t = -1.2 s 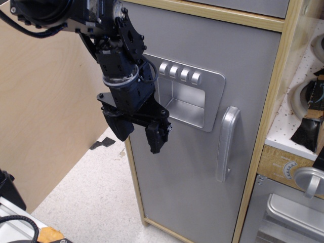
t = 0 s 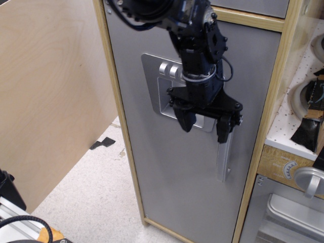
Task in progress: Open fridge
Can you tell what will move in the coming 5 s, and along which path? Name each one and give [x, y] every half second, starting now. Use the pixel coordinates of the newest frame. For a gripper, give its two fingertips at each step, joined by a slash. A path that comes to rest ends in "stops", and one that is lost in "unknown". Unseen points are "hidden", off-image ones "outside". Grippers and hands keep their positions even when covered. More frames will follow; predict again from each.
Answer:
gray fridge door: [189, 127] [189, 127] [186, 128] [179, 133] [174, 136] [174, 136] [174, 136] [174, 136] [170, 137] [148, 142] [119, 146]
black robot gripper: [187, 132]/[222, 143] [205, 133]/[236, 142] [209, 140]/[235, 148] [191, 156]/[212, 163] [187, 174]/[209, 184] [203, 194]/[235, 214] [226, 194]/[262, 221] [250, 165]/[280, 192] [227, 149]/[252, 175] [193, 148]/[218, 174] [154, 141]/[179, 164]

